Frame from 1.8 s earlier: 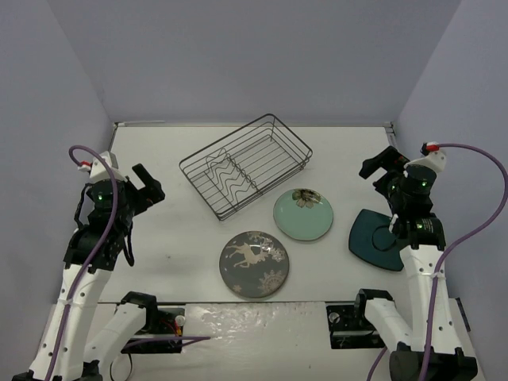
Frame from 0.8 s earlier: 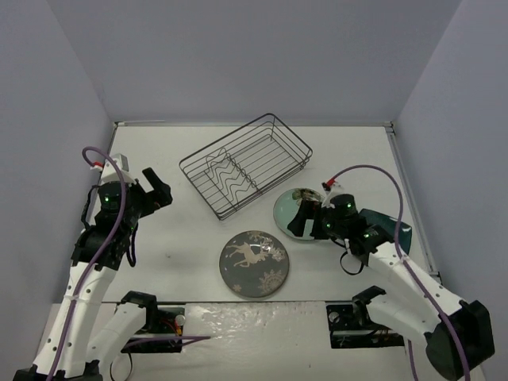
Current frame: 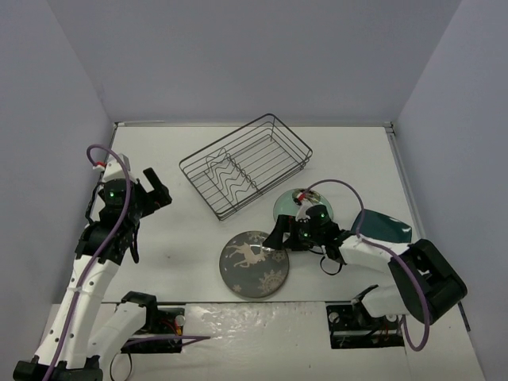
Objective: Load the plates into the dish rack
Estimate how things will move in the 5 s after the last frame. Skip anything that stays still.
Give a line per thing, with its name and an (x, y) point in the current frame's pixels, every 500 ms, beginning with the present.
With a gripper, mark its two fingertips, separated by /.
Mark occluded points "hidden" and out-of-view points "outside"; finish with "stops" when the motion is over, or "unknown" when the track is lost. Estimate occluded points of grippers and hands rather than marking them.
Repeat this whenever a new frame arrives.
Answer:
gray round plate with deer pattern: (254, 264) (254, 264) (253, 265) (251, 267) (260, 247) (269, 212) (265, 169) (254, 133) (239, 129) (225, 143) (218, 154)
robot's left gripper: (136, 201)/(165, 188) (135, 201)/(164, 188) (134, 201)/(163, 188) (132, 202)/(161, 188) (132, 202)/(162, 189) (133, 202)/(162, 189) (133, 202)/(162, 189) (129, 200)/(158, 186) stops
robot's right gripper: (264, 244)/(283, 245) (266, 243)/(280, 246) (269, 249)/(278, 251) (273, 254)/(274, 254) (278, 233)/(280, 232) (292, 207)/(294, 206) (273, 133)/(274, 132) (249, 118)/(249, 115) (237, 120)/(237, 117) (221, 131)/(221, 129) (215, 146)/(214, 144)

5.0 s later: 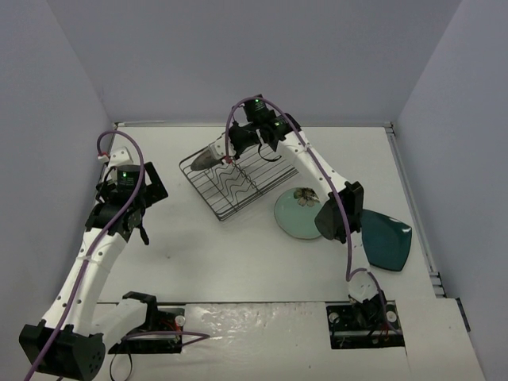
robot's left gripper: (126, 201)/(156, 188) (126, 201)/(156, 188) (126, 201)/(156, 188) (126, 201)/(157, 188) (127, 201)/(157, 187) (127, 201)/(158, 187) (129, 200)/(159, 187) (159, 193)/(188, 186) (180, 193)/(209, 191) stops
robot's right gripper: (215, 146)/(214, 144) (214, 151)/(213, 149) (210, 152)/(206, 145) (215, 166)/(201, 141) (219, 172)/(202, 145) (230, 176)/(214, 146) (240, 146)/(254, 108) (320, 124)/(353, 128) (333, 192)/(358, 204) (321, 204)/(341, 218) (319, 204)/(332, 216)

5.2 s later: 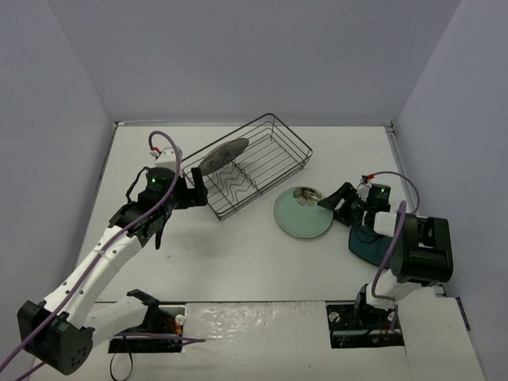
light green plate with flower: (303, 213) (300, 212) (321, 188) (335, 155) (273, 154) (256, 157) (250, 152) (235, 158) (234, 166) (230, 165) (228, 166)
robot's left gripper: (177, 192)/(206, 190) (171, 192)/(201, 189) (169, 193)/(199, 189) (162, 195)/(193, 190) (147, 199)/(179, 192) (139, 200)/(172, 192) (136, 201)/(169, 193) stops
robot's right gripper: (319, 205)/(328, 214) (323, 214)/(324, 215) (357, 192)/(359, 193) (354, 127)/(357, 126) (262, 145)/(262, 142) (245, 156)/(243, 154) (240, 151)/(238, 150) (228, 156)/(227, 155) (225, 164)/(224, 163) (222, 161)/(216, 154) (225, 164)/(211, 145)

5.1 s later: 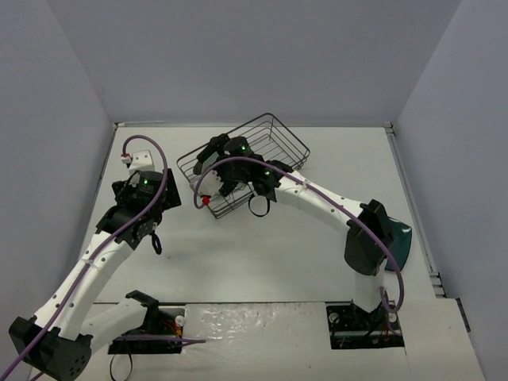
dark teal square plate: (380, 240) (380, 240) (380, 240) (380, 240) (378, 238) (376, 235) (370, 224) (360, 211) (357, 207) (368, 192) (390, 166)
robot's left gripper: (136, 200)/(168, 192) (151, 189)/(183, 182) (171, 182)/(201, 178) (189, 183)/(217, 183) (191, 178)/(219, 178) (188, 177)/(217, 177) (186, 177)/(215, 177) (184, 175)/(213, 174) (182, 174)/(212, 174) (181, 172)/(211, 172) (178, 170)/(209, 170)
robot's right gripper: (225, 163)/(211, 141) (287, 131)/(320, 111) (384, 195)/(410, 220) (418, 235)/(429, 266) (399, 241)/(407, 271) (389, 236)/(395, 264) (384, 228)/(388, 247) (367, 220)/(369, 233) (364, 228)/(364, 230) (378, 221)/(379, 223) (393, 198)/(394, 199)

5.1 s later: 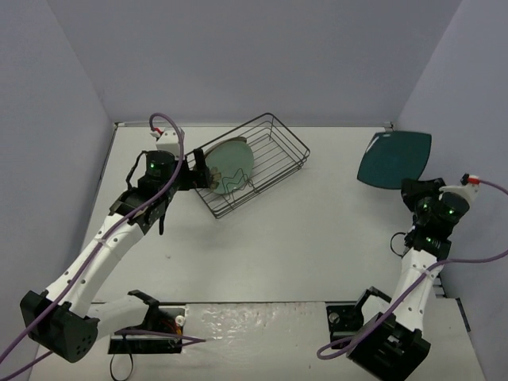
dark teal square plate: (395, 160) (317, 125) (278, 121) (251, 120) (241, 116) (240, 120) (238, 128) (236, 137) (235, 148) (236, 159) (236, 166)
robot's left gripper: (178, 170)/(208, 169) (172, 171)/(203, 170) (164, 171)/(196, 168) (166, 167)/(196, 163) (199, 139)/(220, 142) (209, 125)/(221, 128) (217, 127)/(218, 128) (213, 133)/(214, 134) (217, 149)/(219, 150) (216, 156)/(218, 157) (218, 163)/(220, 164)
robot's right gripper: (405, 179)/(406, 181) (342, 115)/(344, 114) (281, 98)/(283, 96) (258, 93)/(259, 92) (253, 85)/(254, 84) (252, 91)/(252, 90) (252, 100)/(252, 99) (249, 114)/(249, 112) (249, 129)/(249, 128) (247, 137)/(247, 135) (248, 145)/(247, 143)

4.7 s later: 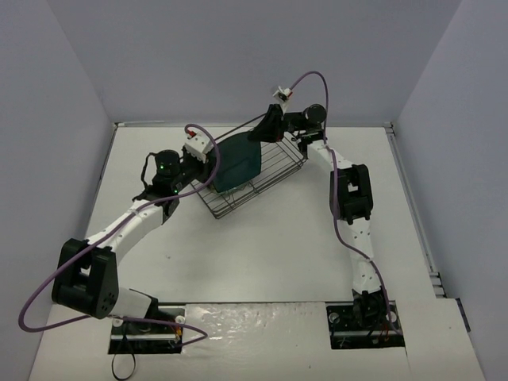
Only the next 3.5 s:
dark teal square plate: (236, 162) (237, 168) (236, 174) (233, 179) stops
robot's left gripper: (216, 158)/(218, 159) (218, 165)/(220, 167) (218, 171)/(220, 172) (210, 172)/(230, 183) (200, 164)/(226, 176) (191, 155)/(219, 166) (164, 144)/(197, 143) (116, 167)/(148, 151)
robot's right gripper: (248, 140)/(247, 138) (248, 147)/(248, 145) (248, 153)/(248, 151) (241, 157)/(241, 156) (240, 160)/(237, 156) (253, 145)/(250, 141) (275, 117)/(274, 111) (309, 101)/(341, 103)

